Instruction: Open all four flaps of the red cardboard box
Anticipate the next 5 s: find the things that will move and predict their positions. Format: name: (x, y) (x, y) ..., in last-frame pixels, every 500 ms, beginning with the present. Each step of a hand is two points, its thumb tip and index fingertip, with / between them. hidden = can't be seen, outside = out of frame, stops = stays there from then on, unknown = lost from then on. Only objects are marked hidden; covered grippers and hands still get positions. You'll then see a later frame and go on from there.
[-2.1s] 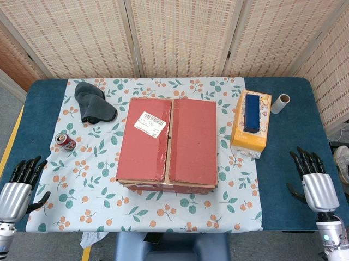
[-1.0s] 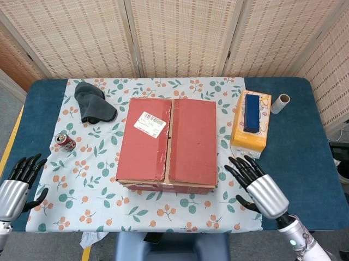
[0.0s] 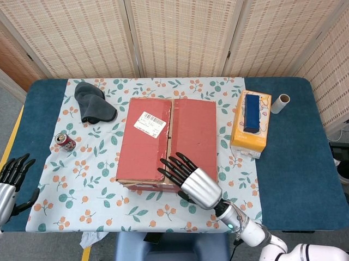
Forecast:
red cardboard box: (168, 145) (168, 145) (168, 145) (169, 144) (173, 143) (189, 145) stops
left robot hand: (39, 189)/(35, 160) (34, 189)/(29, 159) (30, 188)/(24, 158) (28, 188)/(22, 159) (28, 189)/(22, 159) (35, 193)/(31, 163) (61, 199)/(63, 169) (101, 203)/(114, 172) (137, 202)/(156, 178) (157, 197)/(177, 176) (165, 190)/(184, 168)
right robot hand: (178, 192)/(158, 169) (170, 187)/(149, 165) (167, 182)/(147, 159) (168, 177)/(148, 154) (190, 172)/(177, 148) (245, 172)/(247, 146) (273, 185)/(283, 158) (285, 185)/(297, 156) (284, 183)/(293, 152) (287, 186)/(298, 154) (290, 187)/(302, 155)

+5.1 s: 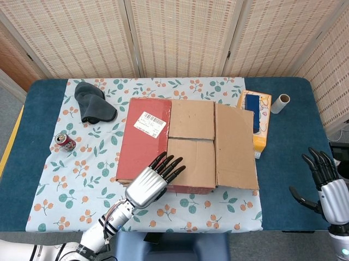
red cardboard box: (188, 146) (188, 146) (188, 146) (188, 145) (187, 145) (187, 145) (187, 145) (173, 142) (181, 146) stops
left robot hand: (166, 188)/(185, 167) (164, 182)/(182, 159) (161, 180)/(178, 156) (151, 178)/(168, 149) (145, 174)/(160, 143) (143, 167)/(156, 140) (125, 157)/(133, 128) (91, 152)/(92, 122) (68, 166)/(68, 137) (51, 184)/(48, 156) (44, 187)/(39, 158)
right robot hand: (290, 187)/(302, 154) (291, 186)/(303, 153) (290, 185)/(302, 153) (290, 185)/(302, 152) (289, 185)/(301, 152) (288, 186)/(300, 153) (289, 185)/(301, 153) (286, 185)/(297, 152) (271, 179)/(275, 145) (236, 163)/(229, 131) (207, 147)/(197, 117)

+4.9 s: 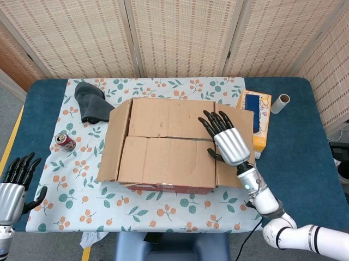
red cardboard box: (179, 146) (179, 146) (179, 146) (179, 146) (179, 142) (178, 135) (179, 144) stops
left robot hand: (45, 187)/(41, 159) (40, 185)/(33, 156) (39, 184)/(31, 155) (37, 183)/(29, 153) (33, 180)/(24, 150) (28, 175)/(19, 146) (23, 171)/(13, 144) (28, 173)/(19, 144) stops
right robot hand: (208, 149)/(198, 118) (201, 141)/(192, 111) (200, 138)/(190, 111) (198, 129)/(190, 96) (198, 107)/(194, 72) (200, 80)/(200, 43) (197, 76)/(200, 41) (188, 111)/(185, 74) (199, 131)/(198, 97) (195, 141)/(191, 109) (192, 150)/(186, 117)

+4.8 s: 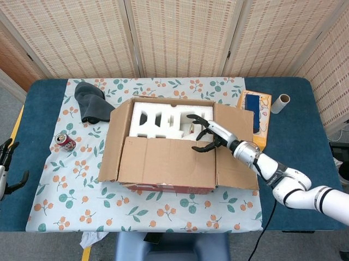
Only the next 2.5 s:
red cardboard box: (179, 145) (179, 145) (179, 145) (179, 145) (178, 154) (177, 157)
left robot hand: (27, 171)/(19, 142) (28, 171)/(20, 142) (30, 172)/(22, 144) (32, 175)/(25, 146) (35, 176)/(28, 147) (38, 176)/(31, 147)
right robot hand: (192, 147)/(187, 116) (191, 153)/(184, 119) (191, 164)/(181, 124) (193, 191)/(180, 141) (208, 213)/(195, 165) (230, 202)/(219, 162)

